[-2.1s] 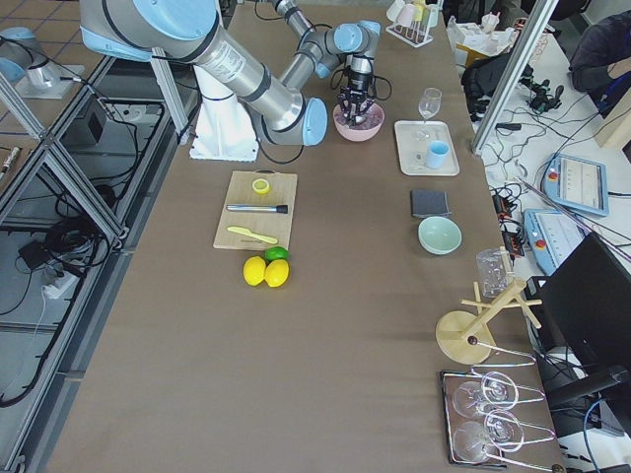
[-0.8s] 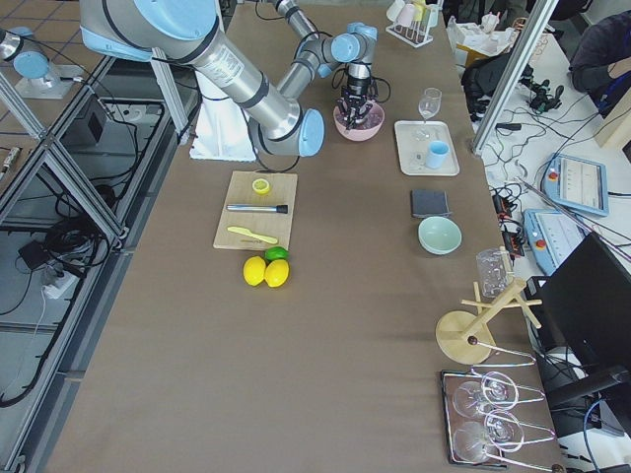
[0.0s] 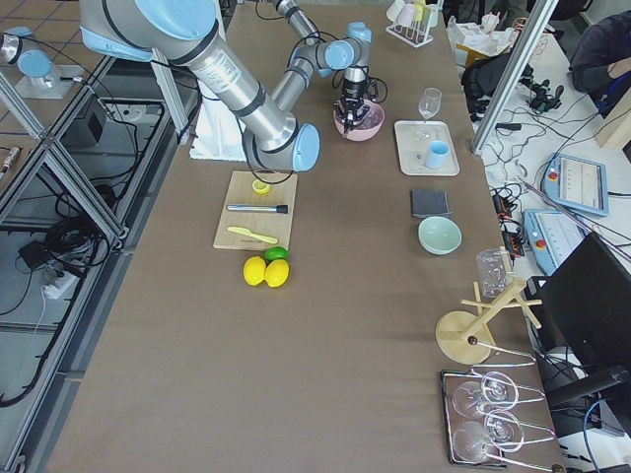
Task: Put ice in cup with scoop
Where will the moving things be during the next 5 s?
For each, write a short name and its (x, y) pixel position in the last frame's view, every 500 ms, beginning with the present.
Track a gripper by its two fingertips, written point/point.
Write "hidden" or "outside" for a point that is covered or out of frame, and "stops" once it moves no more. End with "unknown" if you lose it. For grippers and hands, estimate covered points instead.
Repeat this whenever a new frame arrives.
metal scoop: (354, 121) (354, 125) (355, 129) (364, 141) (390, 166) (414, 186) (423, 177) (433, 168) (440, 161) (440, 158) (436, 155)
robot's left gripper: (371, 110)/(351, 112) (371, 110)/(351, 112) (371, 109)/(351, 111) (373, 107)/(353, 109) (380, 100)/(360, 103) (387, 91)/(367, 94) (390, 83)/(370, 86) (389, 76)/(371, 79) (389, 68)/(372, 71) (387, 60)/(373, 63) (389, 46)/(376, 52)
robot's right gripper: (345, 129)/(351, 130) (340, 125)/(345, 126) (335, 126)/(340, 128) (354, 151)/(360, 154) (378, 190)/(382, 194) (402, 190)/(407, 194) (419, 173)/(425, 176) (427, 163)/(433, 167) (429, 170)/(434, 173) (429, 171)/(435, 174) (420, 159)/(425, 162)

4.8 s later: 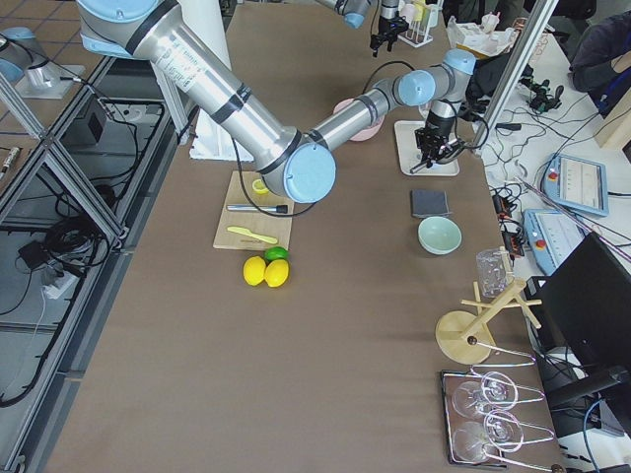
metal scoop: (440, 156) (429, 153) (418, 151) (414, 151) (411, 151) (418, 148) (425, 146) (431, 143) (435, 141) stops
robot's left gripper: (388, 52)/(375, 57) (388, 34)/(376, 43) (384, 23)/(374, 32) (380, 15)/(379, 25) (379, 16)/(380, 26) (379, 17)/(379, 26) (375, 19)/(375, 27) stops
robot's right gripper: (423, 163)/(428, 167) (414, 156)/(419, 159) (400, 156)/(405, 160) (392, 157)/(396, 161) (394, 153)/(398, 157) (404, 151)/(409, 155) (411, 148)/(416, 151) (416, 145)/(420, 148) (423, 145)/(428, 148) (425, 144)/(431, 146) (428, 151)/(434, 153)

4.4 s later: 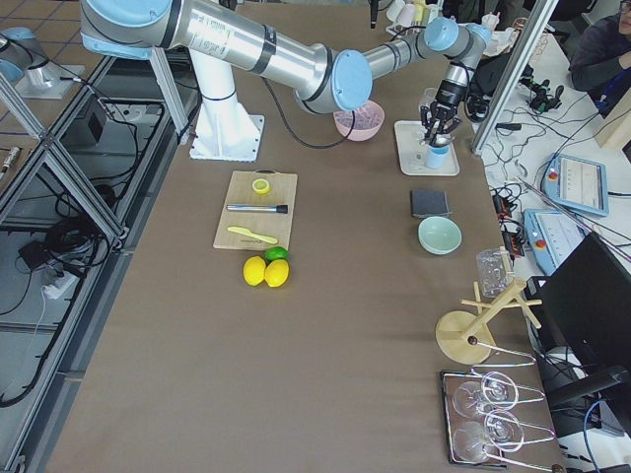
metal scoop: (438, 140) (438, 140) (439, 141) (440, 141) (439, 141) (437, 143) (433, 149) (417, 179) (402, 212) (398, 230) (393, 244)
robot's left gripper: (373, 20)/(373, 28) (373, 20)/(372, 29) (373, 21)/(373, 30) (373, 21)/(373, 30) (373, 21)/(372, 30) (373, 21)/(373, 30) (372, 21)/(372, 29) (364, 13)/(364, 20) (357, 8)/(357, 15) (355, 3)/(354, 10) (355, 2)/(354, 9)
robot's right gripper: (425, 143)/(430, 145) (427, 150)/(433, 152) (430, 151)/(436, 153) (430, 145)/(436, 147) (430, 145)/(437, 146) (432, 144)/(438, 146) (427, 148)/(434, 149) (401, 185)/(409, 187) (377, 236)/(383, 241) (359, 267)/(364, 274) (365, 241)/(366, 248)

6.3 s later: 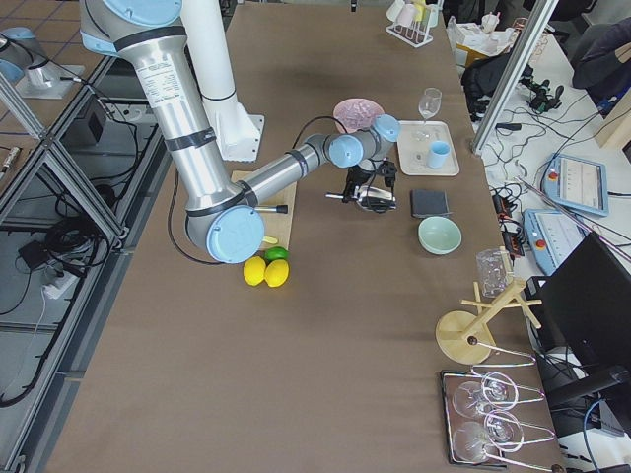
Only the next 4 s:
robot's right gripper: (344, 196)/(344, 201) (342, 203)/(342, 207) (340, 202)/(340, 206) (338, 190)/(339, 204) (346, 184)/(346, 205) (355, 214)/(356, 239) (344, 283)/(346, 314) (337, 316)/(338, 350) (353, 305)/(354, 339)

